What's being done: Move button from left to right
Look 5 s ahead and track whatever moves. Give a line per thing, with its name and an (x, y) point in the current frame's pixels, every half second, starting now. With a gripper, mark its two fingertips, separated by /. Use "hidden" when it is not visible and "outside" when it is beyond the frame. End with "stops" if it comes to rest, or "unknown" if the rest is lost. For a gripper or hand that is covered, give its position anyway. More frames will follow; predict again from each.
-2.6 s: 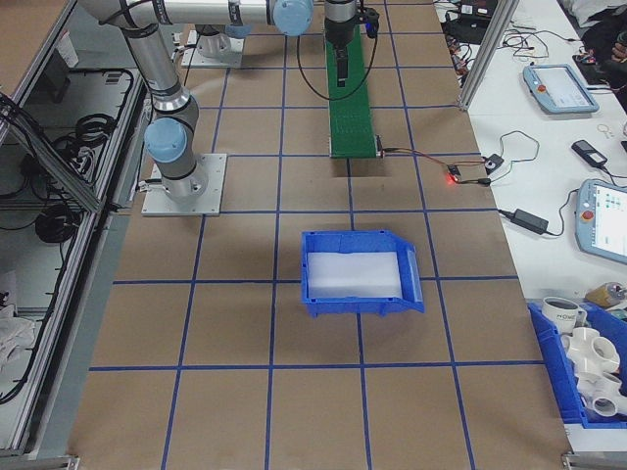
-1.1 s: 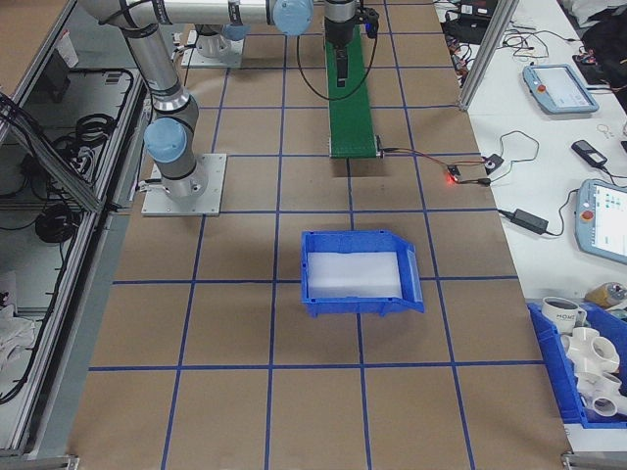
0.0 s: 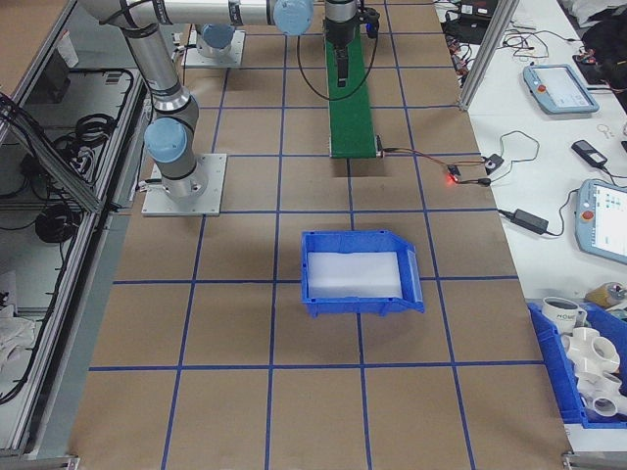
robot's left gripper: outside (339, 4)/(339, 4) (345, 13)/(345, 13) (344, 10)/(349, 22) (346, 17)/(353, 27) (348, 14)/(356, 24) outside outside outside stops
robot's right gripper: (339, 67)/(342, 87) (339, 67)/(342, 87) (339, 67)/(342, 87) (339, 67)/(342, 87) (339, 68)/(342, 87) (339, 68)/(342, 87) (340, 70)/(343, 90) (354, 77)/(357, 96) (360, 86)/(362, 106) (367, 95)/(369, 115) (364, 93)/(363, 114)

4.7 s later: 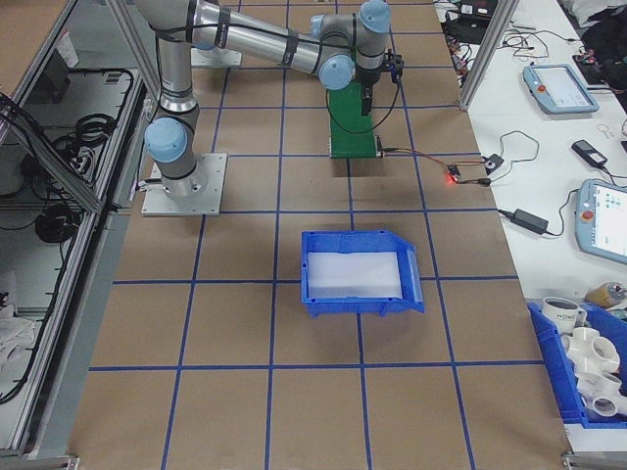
green push button with white base: hidden hidden (352, 92) (353, 102) (354, 111) (358, 122) (365, 134) (372, 145) (369, 186) (363, 232) (359, 271)
robot's right gripper: (366, 94)/(366, 115) (363, 93)/(362, 114) (362, 87)/(358, 108) (360, 85)/(356, 105) (358, 98)/(356, 108) (359, 115)/(359, 115) (364, 115)/(364, 115) (376, 135)/(376, 135) (370, 188)/(370, 188) (360, 251)/(362, 255) (355, 252)/(367, 279)

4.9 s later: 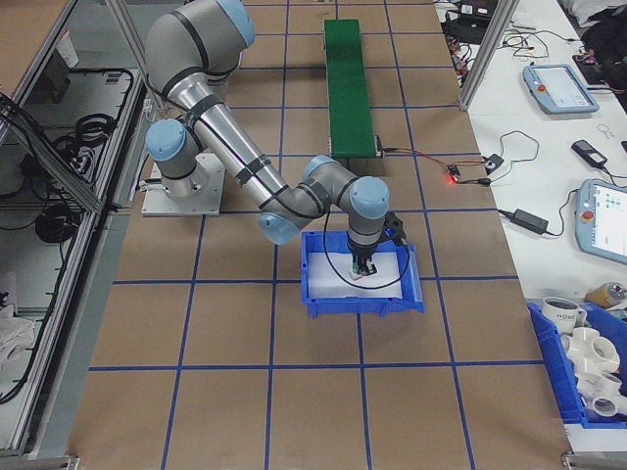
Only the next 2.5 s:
robot's right gripper: (355, 253)/(366, 278) (357, 252)/(369, 279) (356, 207)/(368, 233) (347, 132)/(354, 156) (343, 75)/(344, 95) (338, 60)/(336, 79)

